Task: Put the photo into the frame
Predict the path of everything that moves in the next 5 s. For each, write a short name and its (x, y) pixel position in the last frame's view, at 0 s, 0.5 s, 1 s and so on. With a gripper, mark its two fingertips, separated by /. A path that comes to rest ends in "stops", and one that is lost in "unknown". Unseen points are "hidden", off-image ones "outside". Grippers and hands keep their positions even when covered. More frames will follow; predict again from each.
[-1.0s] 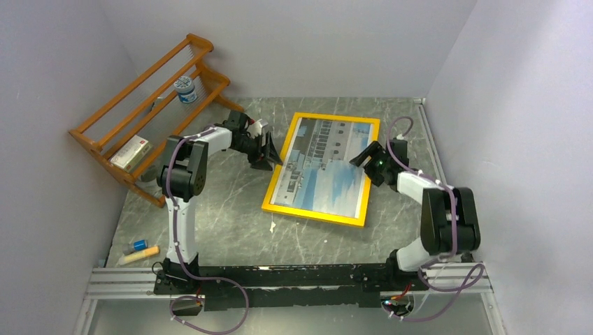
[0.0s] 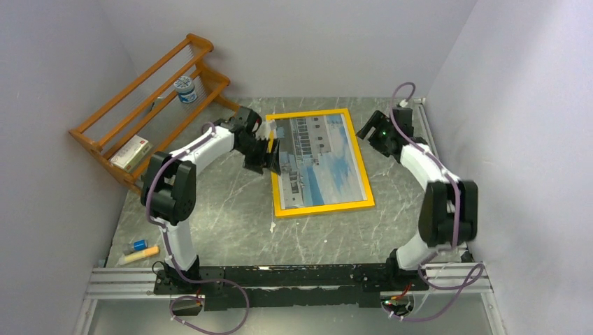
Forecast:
robot's left gripper: (264, 173)/(280, 174) (270, 125)/(288, 129) (264, 116)/(282, 122) (272, 115)/(287, 120) (272, 124)/(284, 128) (255, 136)/(267, 139) (252, 167)/(265, 166) (243, 183)/(263, 180) (232, 160)/(255, 158) (205, 149)/(231, 148) (166, 160)/(197, 157)
robot's right gripper: (357, 135)/(373, 146) (347, 184)/(360, 198) (337, 206)/(350, 220) (338, 212)/(352, 227) (339, 201)/(352, 216) (351, 183)/(365, 197) (367, 166)/(382, 179) (361, 149)/(377, 161) (385, 146)/(406, 164) (417, 152)/(442, 175) (443, 164)/(472, 189)

